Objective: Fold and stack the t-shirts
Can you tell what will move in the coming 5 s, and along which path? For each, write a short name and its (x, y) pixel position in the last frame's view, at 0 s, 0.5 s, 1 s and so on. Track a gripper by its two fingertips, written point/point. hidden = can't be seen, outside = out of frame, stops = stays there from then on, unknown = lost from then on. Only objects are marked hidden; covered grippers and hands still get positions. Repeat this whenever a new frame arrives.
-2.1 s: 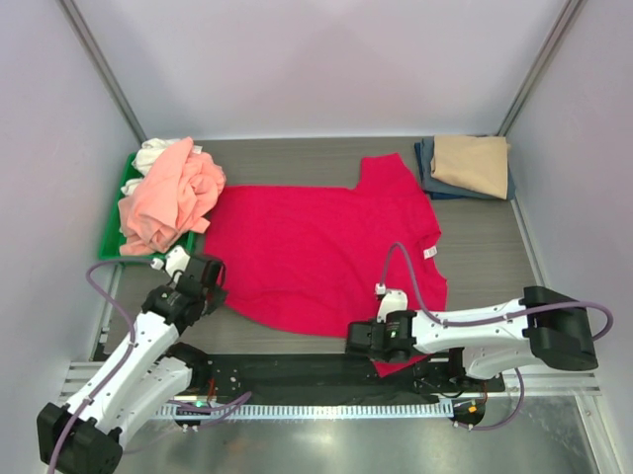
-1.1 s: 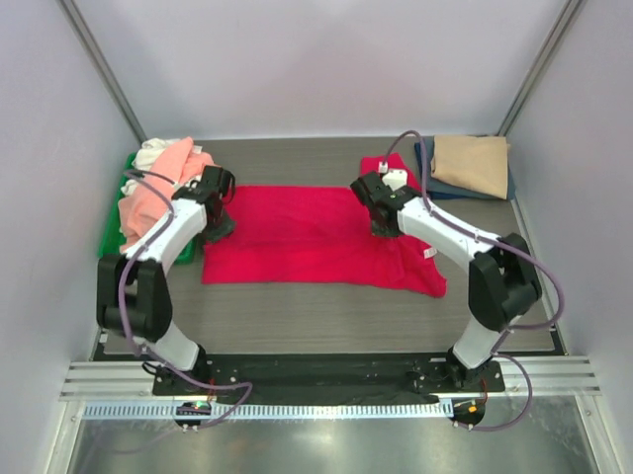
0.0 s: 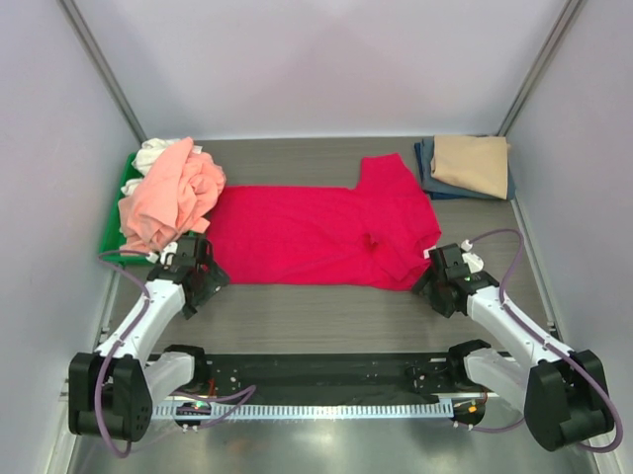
red t-shirt: (329, 231) (328, 229) (327, 229) (327, 229) (327, 229) (328, 223) (328, 223) (328, 259) stops
robot's left gripper: (197, 308)/(221, 285) (193, 305)/(214, 279) (194, 288)/(211, 266) (204, 275)/(218, 257) (205, 296)/(222, 273) (219, 269)/(219, 269) (198, 224)/(198, 224) (207, 296)/(207, 296) (201, 306)/(216, 279) (181, 271)/(210, 251) (180, 268)/(210, 250)
robot's right gripper: (416, 292)/(434, 306) (421, 274)/(438, 289) (431, 279)/(433, 280) (432, 276)/(432, 276) (431, 276)/(431, 276) (431, 275)/(431, 275) (447, 202)/(447, 202) (434, 284)/(434, 284) (425, 278)/(442, 296) (393, 182)/(415, 192) (362, 168)/(384, 168)

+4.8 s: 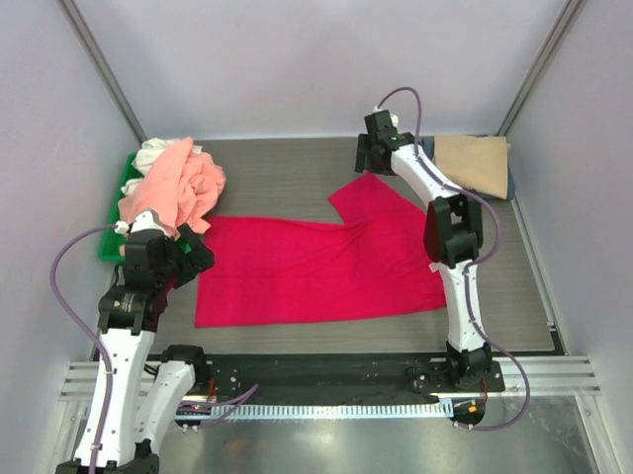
robot's left gripper: (181, 270)/(211, 252) (181, 268)/(211, 251) (183, 268)/(211, 251) (202, 232)/(227, 218) (222, 205)/(244, 196) (222, 214)/(241, 209) (214, 214)/(234, 207) (212, 213)/(232, 205) (220, 211)/(226, 208) (228, 213)/(228, 213) (222, 206)/(222, 206)
robot's right gripper: (363, 170)/(385, 172) (364, 174)/(384, 174) (370, 175)/(370, 175) (395, 159)/(395, 159) (416, 160)/(416, 160) (424, 163)/(424, 163) (418, 164)/(418, 164) (415, 164)/(415, 164) stops

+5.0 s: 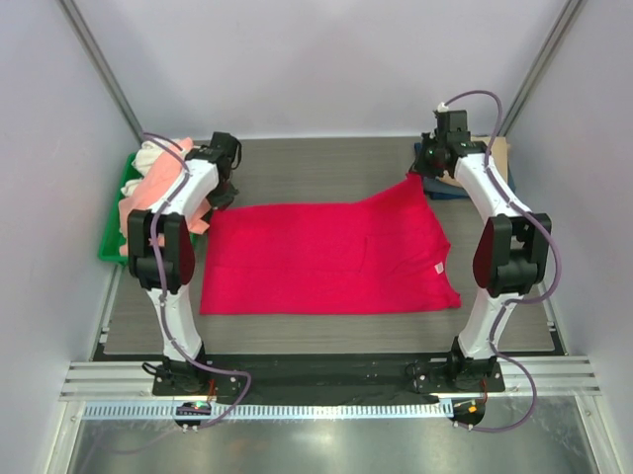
red t-shirt: (331, 252) (330, 268) (330, 274) (330, 275) (322, 273) (320, 255) (332, 259) (335, 253) (339, 242) stops
robot's left gripper: (221, 209)/(221, 209) (213, 240)/(213, 240) (210, 252)/(210, 252) (191, 263)/(217, 245) (234, 265)/(258, 256) (262, 297)/(287, 291) (329, 340)/(356, 334) (292, 335)/(322, 329) (284, 334)/(316, 330) (266, 315)/(297, 308) (272, 328)/(300, 321)
robot's right gripper: (413, 171)/(413, 171) (426, 224)/(427, 224) (442, 244)/(442, 244) (425, 252)/(446, 275) (386, 252)/(408, 271) (349, 197)/(371, 211) (309, 161)/(330, 172) (321, 150)/(341, 162) (329, 136)/(351, 148) (378, 193)/(409, 206) (380, 322)/(411, 332)

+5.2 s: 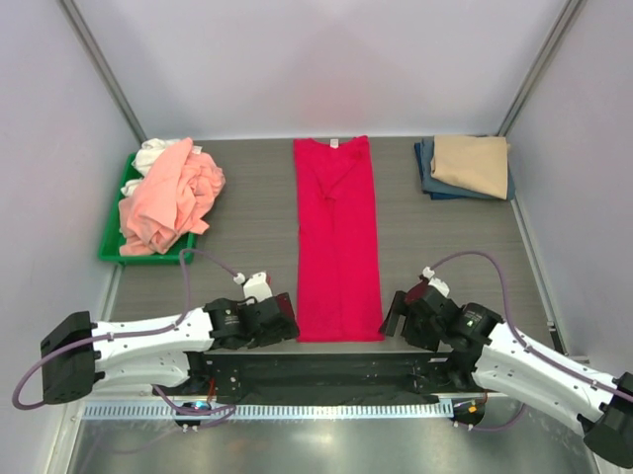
red t-shirt: (339, 241) (339, 241) (339, 239) (336, 219) (335, 214) (334, 209) stops
robot's left gripper: (270, 336)/(297, 328) (289, 334)/(312, 326) (307, 335)/(307, 335) (291, 281)/(291, 281) (290, 247)/(290, 247) (295, 220)/(295, 220) (295, 216)/(295, 216) (276, 183)/(302, 175) (272, 256)/(297, 251) (256, 274)/(281, 267) (262, 280)/(286, 272)
robot's right gripper: (380, 332)/(408, 342) (372, 332)/(378, 335) (378, 337)/(378, 337) (381, 278)/(381, 278) (378, 240)/(378, 240) (375, 221)/(375, 222) (373, 217)/(373, 217) (371, 180)/(396, 191) (341, 227)/(361, 232) (319, 201)/(338, 203) (358, 187)/(382, 192)

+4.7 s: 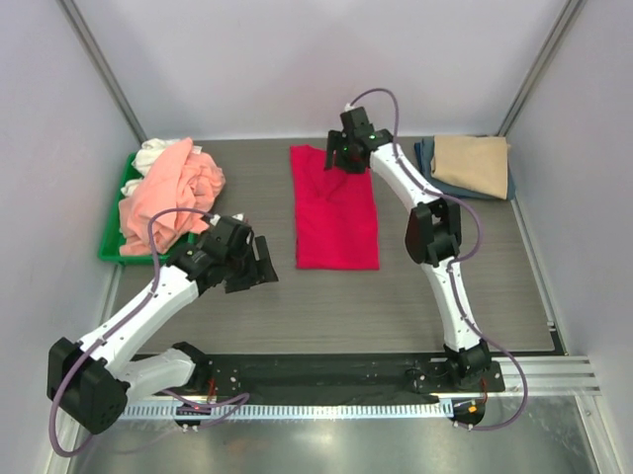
red t-shirt: (334, 206) (334, 206) (334, 206) (334, 206) (334, 207) (335, 213) (336, 236) (335, 241) (334, 240) (334, 236) (333, 231)
robot's left gripper: (251, 285)/(276, 278) (273, 276)/(295, 267) (286, 272)/(305, 262) (295, 265)/(304, 261) (296, 267)/(301, 263) (300, 267)/(300, 267) (306, 295)/(306, 295) (307, 305)/(307, 305) (285, 249)/(285, 249) (284, 213)/(284, 213) (281, 205)/(284, 204)
robot's right gripper: (325, 169)/(346, 172) (363, 231)/(387, 237) (359, 260)/(378, 267) (361, 258)/(377, 265) (367, 263)/(379, 268) (373, 268)/(373, 269) (387, 279)/(387, 279) (398, 290)/(398, 290) (380, 233)/(381, 233) (373, 201)/(373, 201) (364, 191)/(368, 192)

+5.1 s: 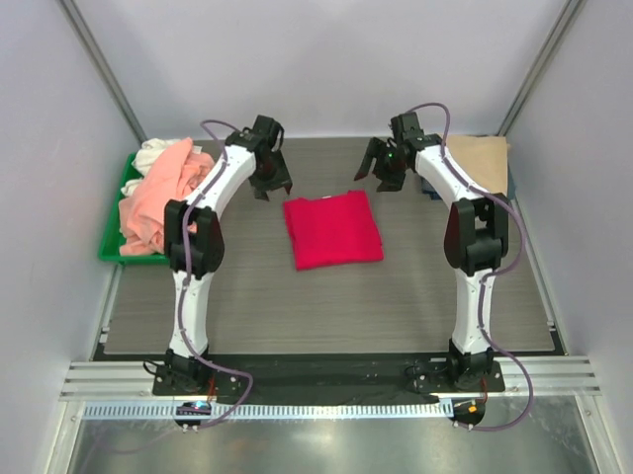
red t-shirt: (333, 230) (333, 230) (328, 234) (325, 236) (325, 236) (337, 227) (349, 219) (369, 205) (407, 172) (438, 142) (457, 134)
robot's left gripper: (271, 199)/(287, 192) (250, 208)/(278, 196) (256, 239)/(284, 230) (228, 251)/(259, 244) (208, 267)/(240, 262) (194, 263)/(228, 257) stops
robot's right gripper: (357, 179)/(378, 189) (368, 199)/(391, 209) (333, 259)/(357, 264) (369, 231)/(396, 241) (359, 211)/(378, 223) (357, 214)/(367, 220) (359, 225)/(359, 226) (386, 176)/(387, 176) (428, 140)/(428, 140) (467, 102)/(467, 101) (478, 97)/(478, 97)

